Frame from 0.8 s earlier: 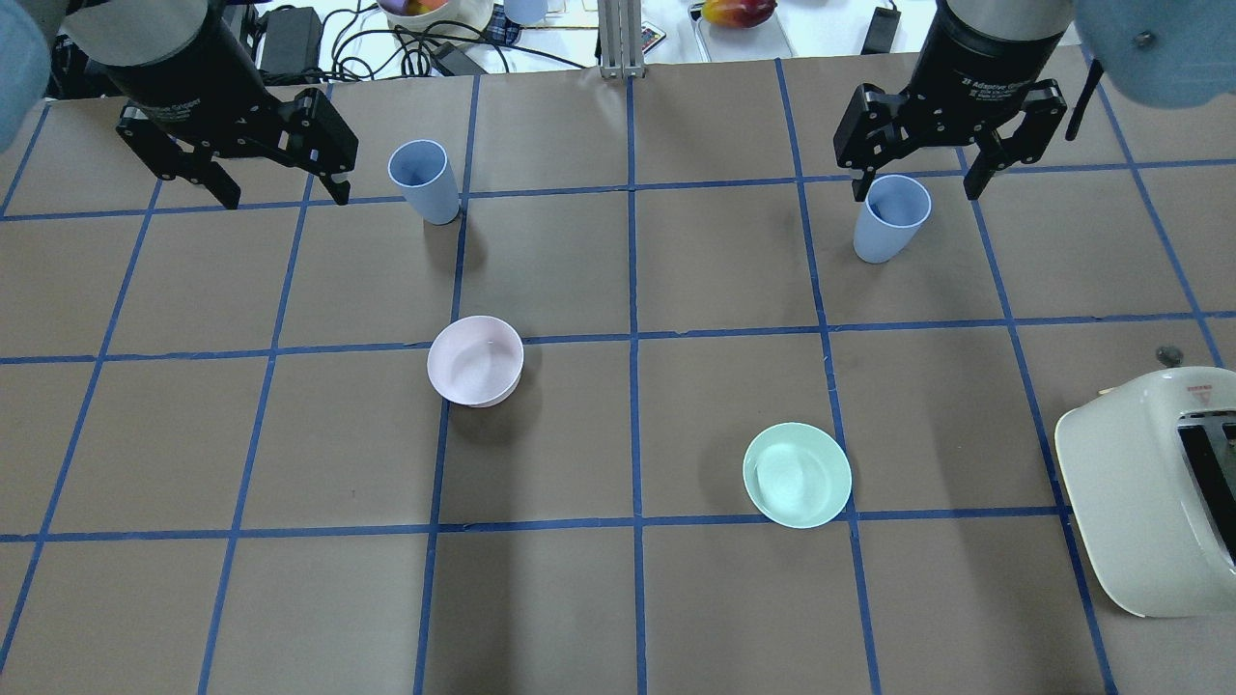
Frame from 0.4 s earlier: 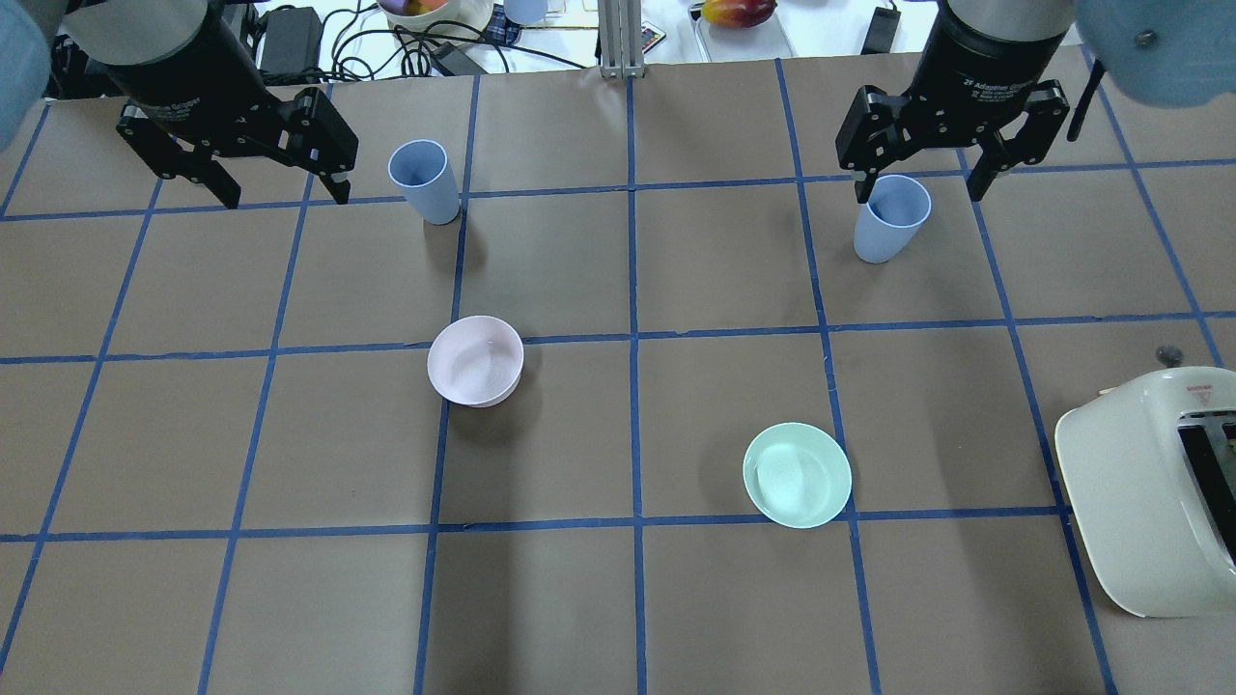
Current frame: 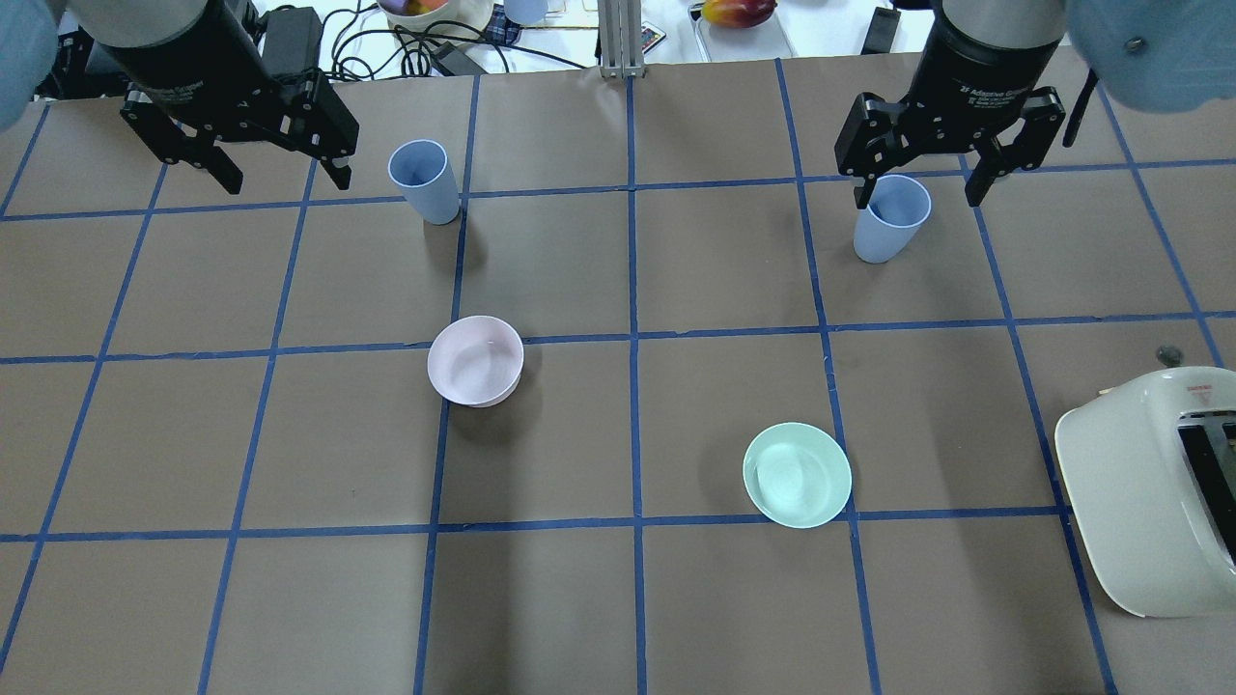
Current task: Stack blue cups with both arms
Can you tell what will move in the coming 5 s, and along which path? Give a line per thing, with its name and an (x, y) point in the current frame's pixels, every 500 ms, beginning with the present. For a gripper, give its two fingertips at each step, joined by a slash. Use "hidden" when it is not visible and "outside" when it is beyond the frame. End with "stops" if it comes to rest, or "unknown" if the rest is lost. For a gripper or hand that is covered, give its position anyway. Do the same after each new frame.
blue cup: (425, 181) (425, 181) (425, 181) (425, 181) (428, 183) (443, 180) (529, 200) (597, 257) (610, 333) (620, 375) (623, 382)
robot's left gripper: (245, 187)/(344, 182) (287, 122)/(373, 116) (364, 114)/(434, 111) (415, 149)/(479, 149) (438, 172)/(470, 173) (452, 168)/(456, 168) (555, 177)/(559, 178) (638, 258)/(642, 259) (638, 344)/(642, 344) (652, 366)/(656, 366) (653, 373)/(658, 373)
robot's right gripper: (862, 202)/(964, 200) (856, 209)/(956, 208) (856, 212)/(954, 211) (852, 188)/(944, 184) (873, 164)/(957, 159) (879, 170)/(953, 168) (887, 168)/(955, 163) (901, 180)/(965, 174) (890, 192)/(952, 189) (895, 202)/(936, 200) (912, 205)/(915, 204)

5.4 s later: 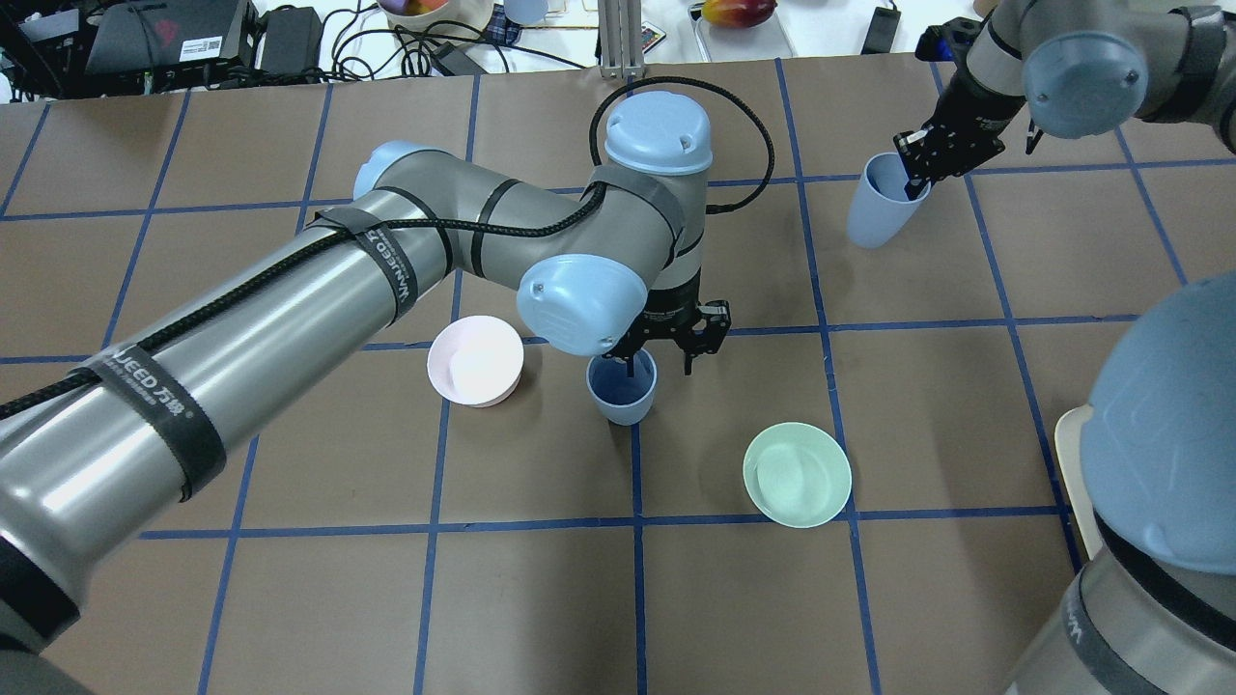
blue cup: (884, 199) (835, 192) (757, 217) (676, 270) (620, 325) (615, 351) (616, 356) (618, 362) stops
robot's left gripper: (633, 370)/(681, 367) (565, 320)/(655, 310) (401, 265)/(503, 253) (301, 218)/(401, 210) stops
robot's right gripper: (911, 193)/(914, 193) (862, 182)/(865, 182) (786, 199)/(790, 198) (708, 269)/(711, 268) (651, 317)/(655, 317) (649, 338)/(653, 338) (648, 337)/(653, 337) (628, 332)/(675, 327) (663, 272)/(749, 271) (768, 253)/(865, 256) (837, 265)/(944, 264)

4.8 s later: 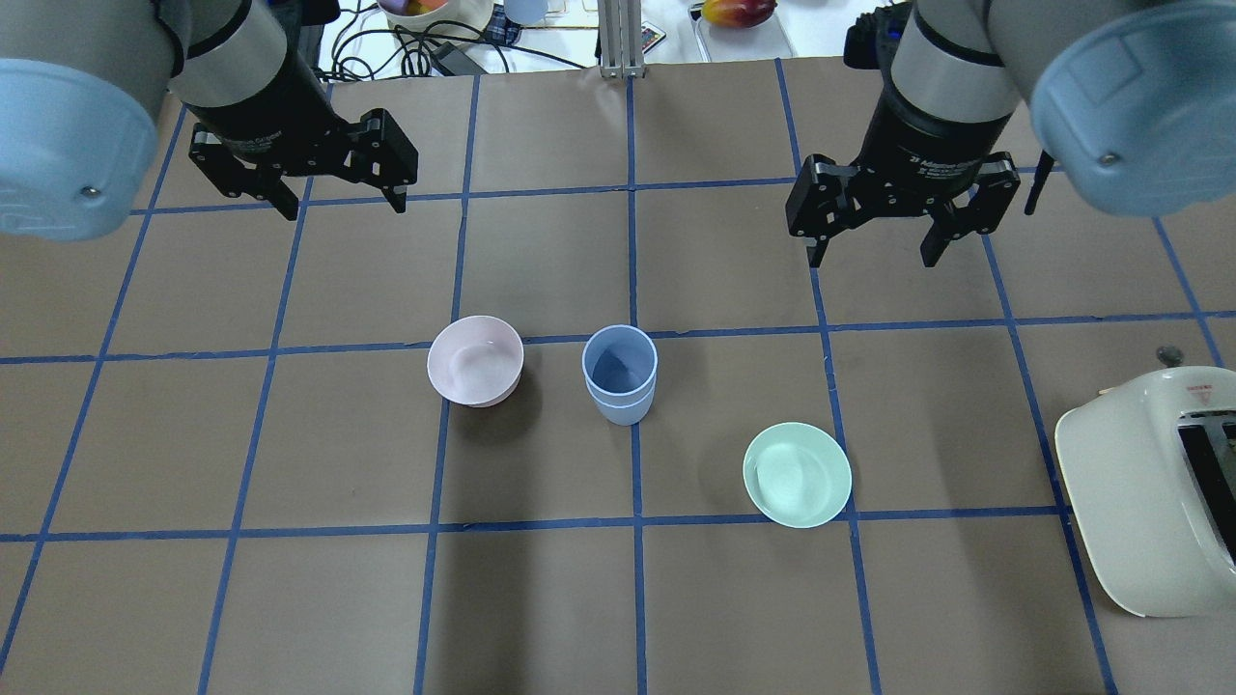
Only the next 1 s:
robot's right gripper: (815, 260)/(919, 260) (850, 268)/(958, 266) (851, 268)/(959, 266)

